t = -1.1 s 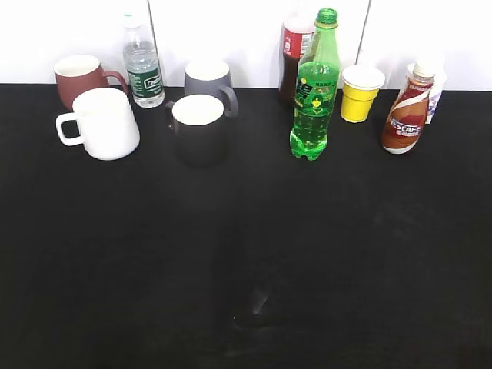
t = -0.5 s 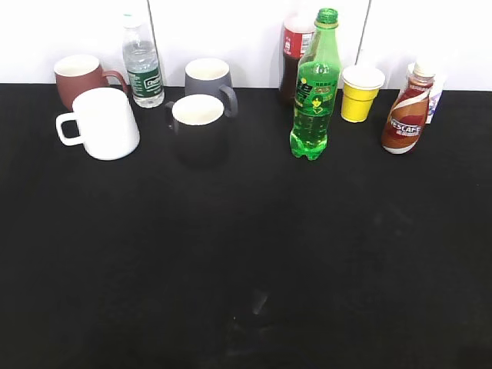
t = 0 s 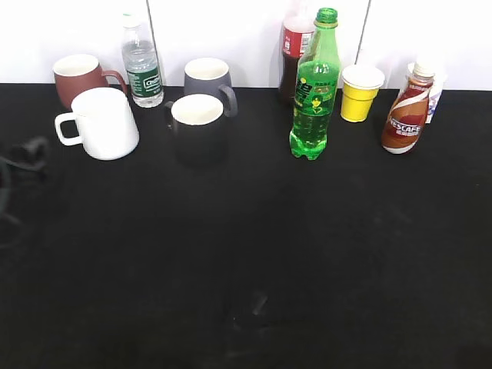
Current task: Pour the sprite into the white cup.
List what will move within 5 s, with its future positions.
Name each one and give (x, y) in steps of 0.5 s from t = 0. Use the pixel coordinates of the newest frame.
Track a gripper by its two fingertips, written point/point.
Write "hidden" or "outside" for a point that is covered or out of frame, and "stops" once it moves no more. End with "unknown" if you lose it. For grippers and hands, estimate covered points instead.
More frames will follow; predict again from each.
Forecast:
white mug: (103, 124) (103, 124) (100, 128) (52, 136) (54, 137) (54, 137) (58, 140) (94, 153) (131, 169) (134, 173) (133, 172)
green Sprite bottle: (315, 89) (315, 89) (315, 89) (315, 89) (315, 89) (315, 89) (311, 89) (271, 71) (223, 62) (213, 65) (216, 57)
robot's left gripper: outside/(37, 144) (38, 134)/(70, 132) (64, 125)/(68, 125) (5, 118)/(10, 119) (9, 118)/(14, 118) (9, 118)/(15, 118) (9, 117)/(14, 118) (59, 120)/(64, 122) (94, 130)/(98, 131) (106, 135)/(111, 137) (103, 134)/(107, 136)
robot's right gripper: outside outside outside outside (328, 126)/(372, 121) (293, 121)/(331, 116) (290, 118)/(313, 115) (287, 93)/(311, 84) (241, 95)/(254, 67) (253, 58)/(258, 25) (261, 35)/(263, 3)

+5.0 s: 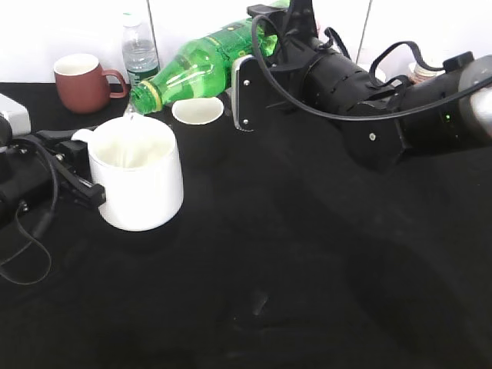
white mug: (133, 172) (131, 172) (129, 171) (84, 123) (115, 118) (119, 120) stops
green Sprite bottle: (216, 57) (216, 54) (214, 47) (254, 28) (258, 32) (261, 38) (319, 66) (314, 89) stops
robot's left gripper: (103, 134)/(108, 136) (101, 134)/(105, 136) (98, 134)/(102, 136) (41, 104)/(46, 104) (83, 105)/(87, 105) (68, 131)/(92, 132) (32, 124)/(59, 123) (42, 132)/(68, 132) (53, 185)/(83, 189) outside outside
robot's right gripper: (261, 36)/(263, 3) (263, 31)/outside (261, 30)/outside (241, 49)/(268, 37) (240, 56)/(267, 47) (242, 63)/(268, 55) (300, 106)/(323, 101) (289, 122)/(325, 117) (298, 148)/(337, 144) (490, 194)/outside outside

